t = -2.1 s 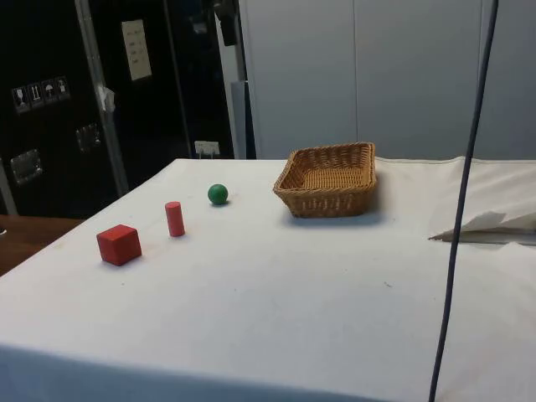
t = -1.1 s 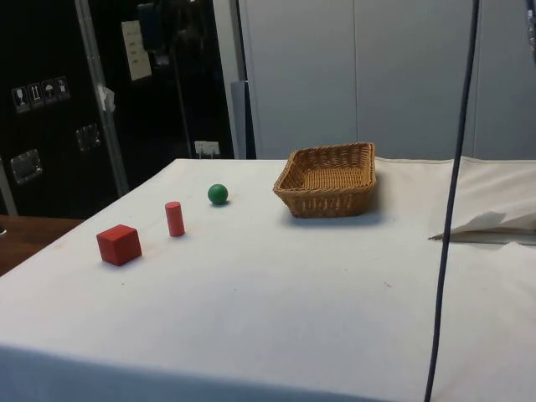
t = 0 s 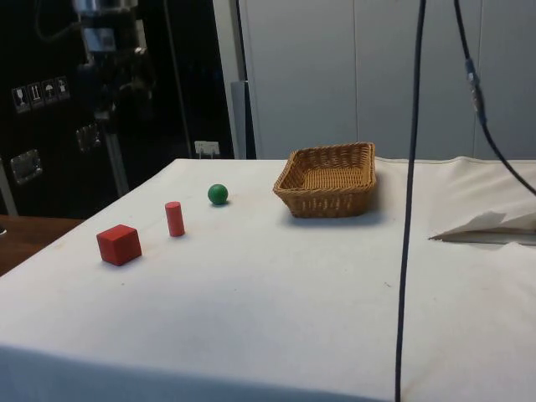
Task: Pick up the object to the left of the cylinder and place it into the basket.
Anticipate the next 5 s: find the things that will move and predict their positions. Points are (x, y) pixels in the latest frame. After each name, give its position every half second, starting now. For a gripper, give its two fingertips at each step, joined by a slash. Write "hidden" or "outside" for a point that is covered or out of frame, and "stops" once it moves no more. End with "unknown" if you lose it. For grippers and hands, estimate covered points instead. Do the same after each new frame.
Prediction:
red cube: (119, 245) (119, 245) (119, 245) (119, 245) (119, 245) (119, 245) (119, 245) (119, 245) (122, 241) (118, 232) (113, 201)
black two-finger gripper: (109, 134)/(147, 117) (87, 164)/(128, 145) (79, 194)/(120, 172) (76, 211)/(117, 188) (78, 227)/(118, 203) (86, 240)/(125, 214) (95, 247)/(133, 220) (99, 252)/(136, 224) (110, 251)/(132, 225) (106, 242)/(128, 216) (101, 211)/(123, 188)

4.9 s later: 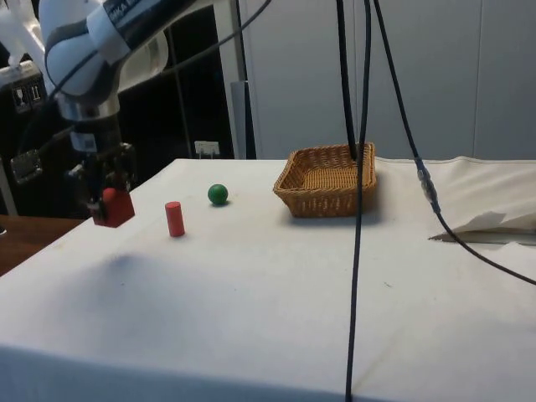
red cube: (112, 207) (118, 183) (129, 174) (137, 171) (143, 169) (158, 167) (181, 164) (205, 160) (232, 156) (258, 152) (285, 147)
black two-finger gripper: (100, 217)/(122, 193) (106, 193)/(128, 172) (119, 183)/(140, 162) (127, 179)/(148, 160) (133, 178)/(153, 158) (149, 176)/(167, 156) (172, 173)/(189, 153) (197, 169)/(213, 150) (224, 164)/(238, 146) (252, 160)/(265, 142) (279, 156)/(291, 138)

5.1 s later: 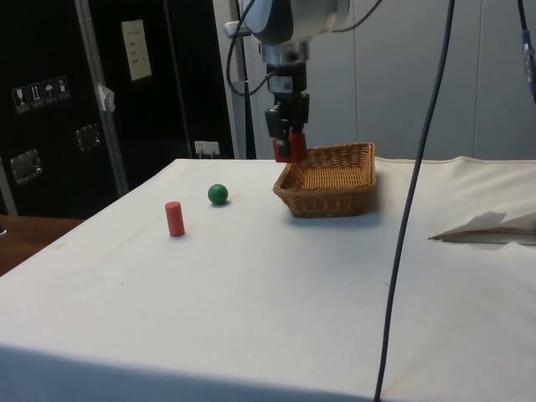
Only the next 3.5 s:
red cube: (290, 147) (306, 146) (316, 149) (318, 158) (317, 167) (316, 173) stops
black two-finger gripper: (285, 155)/(296, 137) (301, 154)/(311, 136) (311, 157)/(321, 139) (312, 166)/(323, 148) (312, 172)/(326, 154) (305, 168)/(325, 151) (285, 151)/(307, 138) (263, 138)/(287, 125)

